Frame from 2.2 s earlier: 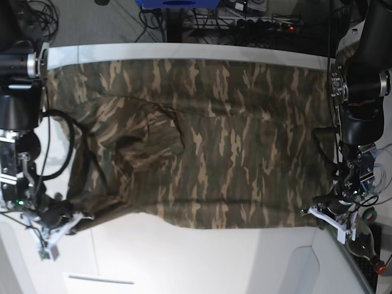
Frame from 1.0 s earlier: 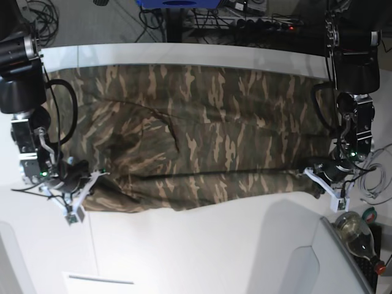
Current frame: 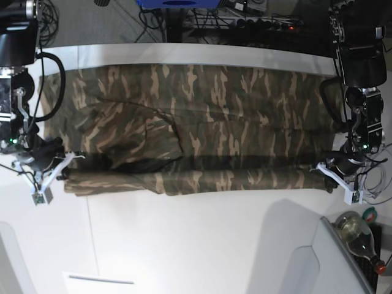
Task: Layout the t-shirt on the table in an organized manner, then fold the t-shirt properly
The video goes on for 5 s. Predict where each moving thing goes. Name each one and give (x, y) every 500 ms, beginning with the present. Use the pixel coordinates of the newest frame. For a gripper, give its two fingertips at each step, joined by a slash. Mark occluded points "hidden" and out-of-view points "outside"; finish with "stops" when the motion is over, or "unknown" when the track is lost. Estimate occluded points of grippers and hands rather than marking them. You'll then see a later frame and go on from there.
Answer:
camouflage t-shirt: (191, 129) (190, 119) (192, 116) (192, 116) (192, 116) (192, 116) (193, 116) (194, 114) (196, 111) stops
robot's left gripper: (332, 187)/(331, 187) (334, 159)/(333, 159) (336, 145)/(335, 145) (334, 146)/(333, 146) (335, 146)/(334, 146) (335, 146)/(334, 146) (336, 149)/(335, 149) (339, 144)/(338, 144) (338, 123)/(337, 123) (337, 115)/(336, 115) (336, 111)/(335, 111)
robot's right gripper: (65, 181)/(64, 181) (60, 155)/(60, 155) (68, 137)/(68, 137) (104, 129)/(83, 132) (102, 128)/(81, 130) (92, 134)/(92, 134) (90, 143)/(89, 143) (77, 131)/(77, 131) (79, 121)/(79, 121) (81, 113)/(80, 113) (82, 111)/(81, 111)

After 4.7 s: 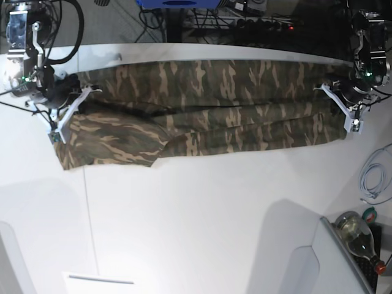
camouflage t-shirt: (196, 108) (196, 108) (197, 105) (197, 104) (197, 104) (197, 104) (195, 109) (194, 117) (194, 117) (194, 117) (192, 114)
robot's left gripper: (336, 112)/(335, 112) (335, 109)/(335, 108) (335, 100)/(334, 100) (336, 95)/(333, 95) (378, 106)/(353, 105) (343, 94)/(343, 94) (333, 95)/(333, 95) (330, 106)/(330, 106) (341, 117)/(341, 117) (380, 110)/(379, 110) (376, 103)/(375, 103)
robot's right gripper: (81, 114)/(80, 114) (82, 114)/(81, 114) (82, 111)/(81, 111) (92, 111)/(80, 111) (77, 153)/(65, 152) (73, 174)/(73, 174) (63, 165)/(63, 164) (53, 163)/(52, 163) (83, 174)/(82, 173) (128, 138)/(127, 138) (130, 130)/(129, 130)

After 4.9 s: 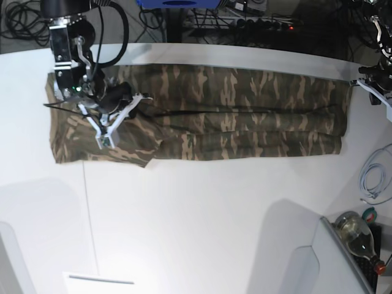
robot's left gripper: (375, 103)/(375, 103) (379, 105)/(378, 105) (380, 105)/(380, 105) (381, 105)/(381, 105) (382, 104)/(381, 104) (382, 104)/(382, 104) (334, 110)/(334, 110) (333, 110)/(333, 110) (372, 123)/(372, 123) (368, 127)/(343, 133) (350, 126)/(327, 133)
robot's right gripper: (131, 120)/(131, 120) (149, 171)/(130, 164) (167, 155)/(139, 146) (156, 141)/(155, 141) (160, 126)/(158, 126) (171, 129)/(154, 123) (87, 122)/(87, 122) (65, 113)/(65, 113) (61, 124)/(61, 124) (90, 126)/(90, 125) (92, 125)/(92, 125)

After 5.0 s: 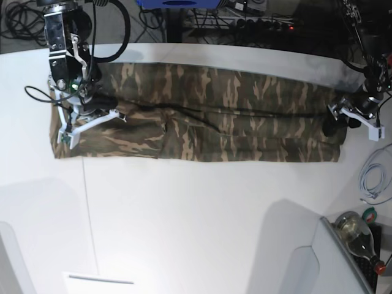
camouflage t-shirt: (192, 114) (193, 114) (198, 113) (195, 113) (179, 113) (176, 113) (175, 113) (171, 111) (165, 110) stops
robot's left gripper: (350, 126)/(327, 133) (332, 126)/(323, 128) (342, 133)/(340, 133) (312, 132)/(309, 131) (237, 125)/(234, 124) (224, 124)/(221, 123) (220, 127)/(218, 125) (210, 122)/(207, 120) (216, 133)/(192, 114) (177, 125)/(157, 100) (184, 115)/(183, 113)
robot's right gripper: (92, 125)/(92, 125) (91, 120)/(91, 120) (88, 120)/(88, 120) (88, 122)/(88, 122) (84, 121)/(83, 121) (84, 121)/(83, 121) (84, 122)/(83, 122) (84, 122)/(83, 122) (84, 122)/(83, 122) (83, 126)/(83, 126) (83, 126)/(83, 125)

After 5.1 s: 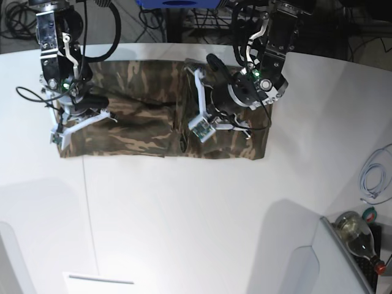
camouflage t-shirt: (164, 110) (164, 110) (163, 110) (163, 110) (163, 110) (164, 109) (169, 109) (182, 110) (190, 111) (195, 109) (193, 107)
robot's left gripper: (192, 119)/(192, 119) (209, 128)/(209, 128) (177, 117)/(177, 117) (308, 132)/(308, 132) (293, 119)/(293, 119) (273, 127)/(273, 127) (256, 125)/(256, 125) (250, 127)/(250, 127) (246, 124)/(246, 124) (245, 123)/(245, 123) (231, 120)/(231, 120)
robot's right gripper: (83, 126)/(83, 126) (83, 126)/(83, 125) (83, 126)/(83, 125) (55, 150)/(41, 136) (60, 125)/(47, 112) (101, 113)/(90, 108) (97, 119)/(96, 119) (146, 130)/(144, 130) (178, 129)/(176, 129) (196, 122)/(194, 122) (194, 119)/(192, 119)

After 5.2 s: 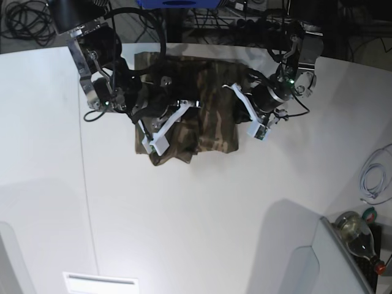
robot's left gripper: (233, 122)/(233, 122) (235, 122)/(235, 122) (266, 135)/(266, 135) (340, 114)/(340, 114) (341, 116)/(341, 116) (355, 98)/(354, 98) (347, 92)/(347, 92) (281, 94)/(281, 94) (244, 95)/(244, 95) (291, 112)/(291, 112) (223, 119)/(223, 119)
robot's right gripper: (193, 116)/(192, 116) (190, 117)/(188, 116) (203, 118)/(180, 114) (218, 117)/(193, 115) (243, 112)/(218, 114) (255, 122)/(229, 129) (195, 99)/(195, 99) (209, 72)/(208, 72) (216, 76)/(216, 76) (194, 128)/(193, 128) (160, 149)/(160, 149)

